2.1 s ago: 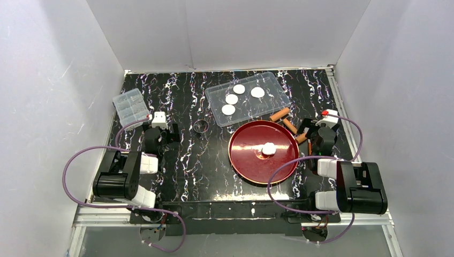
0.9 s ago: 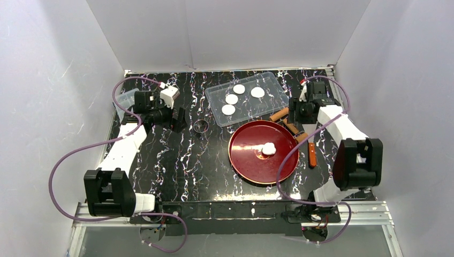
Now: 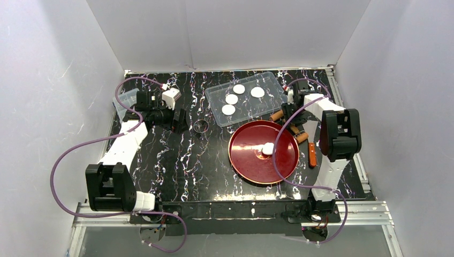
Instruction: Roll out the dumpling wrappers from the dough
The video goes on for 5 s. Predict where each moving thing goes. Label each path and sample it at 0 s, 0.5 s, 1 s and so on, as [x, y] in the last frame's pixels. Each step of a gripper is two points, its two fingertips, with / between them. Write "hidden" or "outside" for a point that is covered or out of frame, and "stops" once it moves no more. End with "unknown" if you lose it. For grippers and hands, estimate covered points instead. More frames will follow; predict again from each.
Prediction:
wooden double-ended roller: [292, 126] [292, 122] [292, 117] [258, 121] [218, 129] [205, 133] stops
left gripper: [186, 128]/[177, 133] [186, 126]/[177, 131] [187, 122]/[177, 127] [192, 131]/[180, 135] [194, 144]/[181, 147] [210, 133]/[197, 143] [210, 124]/[200, 137] [205, 117]/[198, 130] [209, 123]/[201, 135] stops
right gripper: [287, 124]/[294, 121] [288, 120]/[295, 118] [289, 115]/[296, 113] [255, 118]/[262, 119] [215, 124]/[221, 129] [205, 125]/[211, 132] [204, 129]/[209, 135] [205, 133]/[209, 139] [204, 135]/[209, 140] [204, 133]/[209, 139] [203, 129]/[208, 135]

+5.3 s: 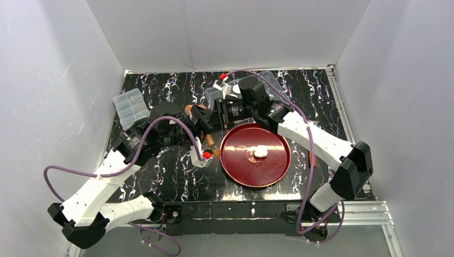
wooden double-ended roller: [206, 132] [207, 126] [208, 124] [207, 124] [205, 126] [202, 128] hidden [204, 141] [205, 143] [206, 144] [212, 144]
left gripper: [211, 126]/[201, 136] [211, 129]/[201, 148] [213, 134]/[209, 155] [214, 135]/[212, 153] [215, 133]/[210, 147] [214, 133]/[206, 143] [206, 146]/[199, 152] [209, 140]/[202, 147] [211, 139]/[203, 148] stops
right gripper: [202, 126]/[207, 133] [204, 122]/[209, 128] [203, 122]/[209, 127] [202, 122]/[208, 127] [201, 123]/[206, 128] [199, 123]/[204, 128] [215, 109]/[222, 113] [245, 119]/[243, 135] [243, 127]/[239, 145] [234, 131]/[230, 147] [229, 134]/[226, 148]

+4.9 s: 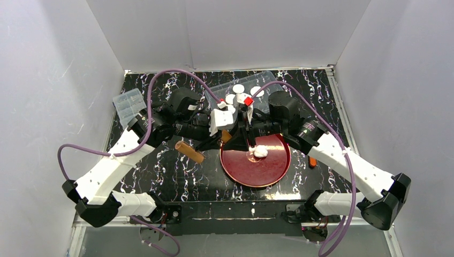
wooden double-ended roller: [207, 144] [224, 145] [241, 146] [242, 145] [238, 141] [234, 134] [231, 135] [228, 139] [224, 143] [235, 140] [255, 134]
left gripper: [212, 140]/[204, 149] [221, 136]/[213, 147] [229, 132]/[222, 144] [227, 130]/[225, 148] [228, 129]/[230, 151] [230, 132]/[233, 148] [226, 138]/[229, 147] [222, 141]/[224, 150] [220, 143]/[221, 153] [219, 139]/[215, 153] [219, 134]/[207, 151]
right gripper: [227, 133]/[223, 148] [234, 137]/[234, 147] [242, 140]/[244, 146] [242, 138]/[245, 145] [240, 132]/[242, 139] [237, 124]/[239, 131] [238, 122]/[237, 133] [237, 125]/[234, 137] [225, 136]/[229, 142] [234, 134]/[239, 139] [254, 129]/[260, 133]

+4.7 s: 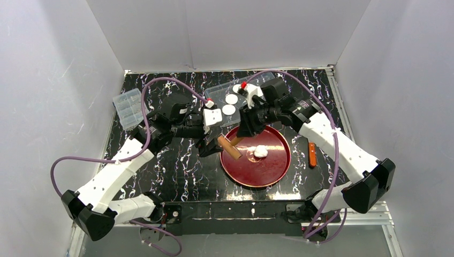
wooden double-ended roller: [239, 139] [263, 132] [268, 139] [272, 140] [271, 131] [259, 136] [254, 141] [250, 145] [251, 144] stops
white dough lump: [261, 152] [261, 152] [261, 152] [258, 152] [252, 152] [248, 155] stops
right gripper: [238, 133]/[243, 138] [261, 127]/[267, 131] [266, 134]/[273, 136] [269, 135]/[277, 136] [267, 128]/[274, 130] [256, 132]/[264, 133] [252, 136]/[260, 137] [248, 141]/[256, 141] [248, 140]/[256, 141] stops

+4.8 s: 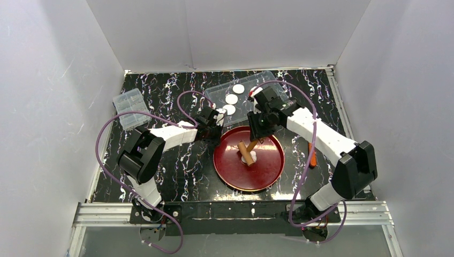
right gripper: [252, 138]/[260, 139] [248, 136]/[256, 137] [247, 137]/[255, 137] [246, 143]/[254, 143] [245, 141]/[253, 141] [248, 143]/[256, 141] [250, 146]/[258, 143] [246, 143]/[254, 141] [247, 146]/[255, 143] [247, 143]/[255, 141] [244, 143]/[252, 142]

